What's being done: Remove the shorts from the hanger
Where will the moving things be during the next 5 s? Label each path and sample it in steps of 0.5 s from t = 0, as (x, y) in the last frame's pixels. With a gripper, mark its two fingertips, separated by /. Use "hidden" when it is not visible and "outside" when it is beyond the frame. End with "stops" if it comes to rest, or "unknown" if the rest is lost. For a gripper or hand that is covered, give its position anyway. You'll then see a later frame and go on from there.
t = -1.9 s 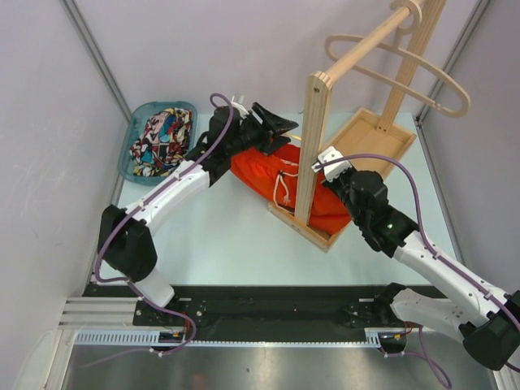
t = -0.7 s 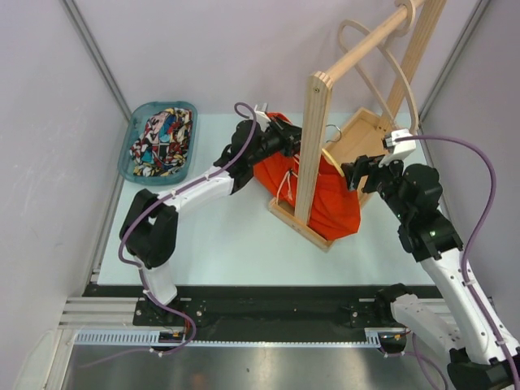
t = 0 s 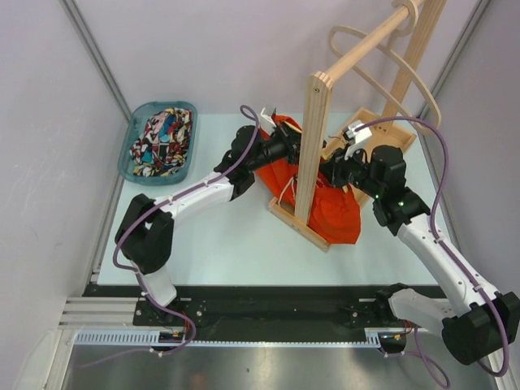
yellow hanger: (320, 154) (319, 154) (319, 154) (321, 154) (322, 154) (321, 158) (324, 163) (328, 166) (332, 165) stops
robot's left gripper: (326, 143)/(326, 143) (292, 144)/(298, 134) (263, 121)/(279, 120) (276, 126)/(295, 128) (276, 119)/(290, 122) (279, 112)/(279, 112) (273, 120)/(273, 120) (277, 122)/(277, 122) (276, 124)/(277, 124) (261, 136)/(283, 138) (284, 128)/(299, 131)
robot's right gripper: (317, 165)/(320, 163) (320, 163)/(322, 162) (320, 163)/(322, 162) (321, 165)/(323, 164) (323, 166)/(325, 164) (325, 170)/(327, 168) (334, 175)/(336, 174) (341, 180)/(343, 179) (343, 182)/(345, 181) (344, 177)/(347, 175) (342, 178)/(344, 177)

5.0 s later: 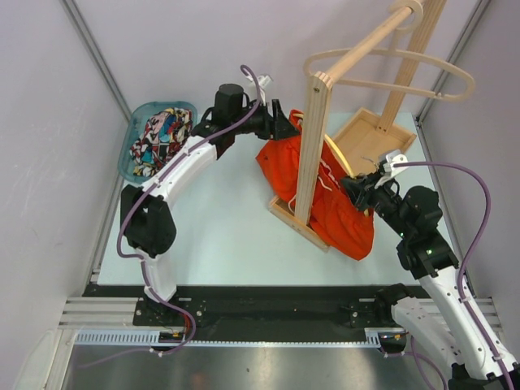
orange shorts: (316, 184) (316, 186) (313, 189) (309, 195) (308, 198) (308, 198) (308, 199) (307, 199) (304, 195) (297, 187) (278, 177)
yellow hanger: (333, 162) (332, 163) (331, 159) (334, 146) (356, 131) (358, 107) (353, 81) (343, 76) (342, 74) (351, 88) (363, 105)
robot's left gripper: (286, 130)/(298, 131) (285, 126)/(285, 126) (274, 126)/(274, 126) (291, 153)/(291, 153) (286, 152)/(286, 152) (278, 154)/(278, 154) (276, 158)/(276, 158) (274, 158)/(274, 158) (267, 156)/(267, 156) (248, 145)/(248, 145) (226, 139)/(226, 139)
robot's right gripper: (342, 178)/(344, 177) (340, 182)/(342, 180) (345, 181)/(347, 179) (331, 147)/(333, 146) (362, 137)/(364, 137) (363, 104)/(365, 103) (355, 78)/(357, 77) (342, 74)/(344, 73) (333, 78)/(341, 75) (337, 101)/(364, 92) (387, 126)/(424, 126)

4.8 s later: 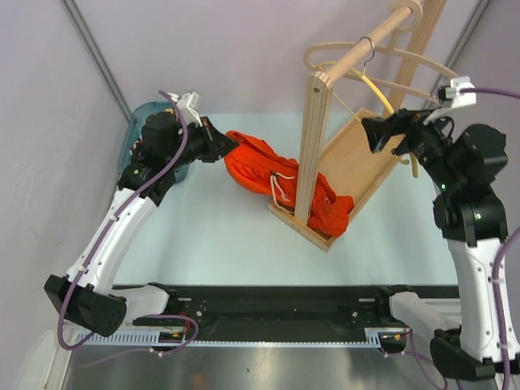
orange shorts: (289, 181) (255, 167) (232, 188) (227, 208) (227, 213) (227, 213) (226, 212) (220, 199) (185, 146) (147, 119) (154, 134)
yellow hanger: (370, 107) (350, 102) (357, 106) (364, 102) (358, 101) (356, 99) (357, 97) (356, 95) stops
robot's left gripper: (236, 142)/(236, 142) (183, 124)/(183, 124) (178, 122)/(178, 122) (250, 178)/(251, 178) (226, 235)/(244, 238) (208, 242)/(228, 226) (221, 251)/(231, 231) (218, 195)/(218, 195) (174, 100)/(174, 100) (138, 80)/(138, 80) (150, 98)/(150, 98)
robot's right gripper: (366, 118)/(399, 111) (417, 143)/(452, 155) (414, 157)/(444, 175) (414, 165)/(444, 184) (399, 168)/(428, 185) (401, 173)/(431, 189) (398, 181)/(428, 197) (391, 186)/(421, 200) (387, 184)/(417, 197) (384, 181)/(414, 193) (383, 181)/(413, 193)

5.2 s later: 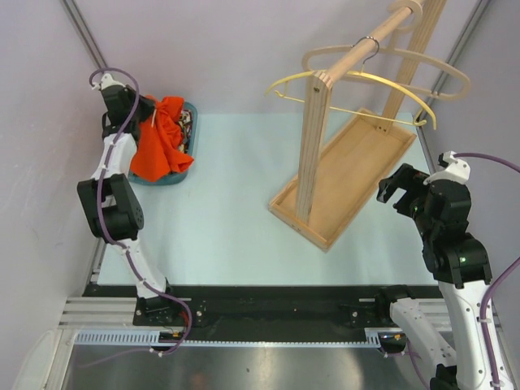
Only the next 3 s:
robot's left gripper: (153, 102)/(153, 102) (166, 143)/(168, 140) (147, 139)/(156, 128) (131, 168)/(132, 167) (161, 161)/(161, 160) (148, 160)/(159, 143) (224, 182)/(246, 177)
robot's right gripper: (383, 181)/(413, 193) (379, 181)/(408, 193) (374, 184)/(403, 194) (374, 188)/(403, 198) (376, 187)/(405, 197) (372, 187)/(400, 197) (351, 205)/(376, 213)

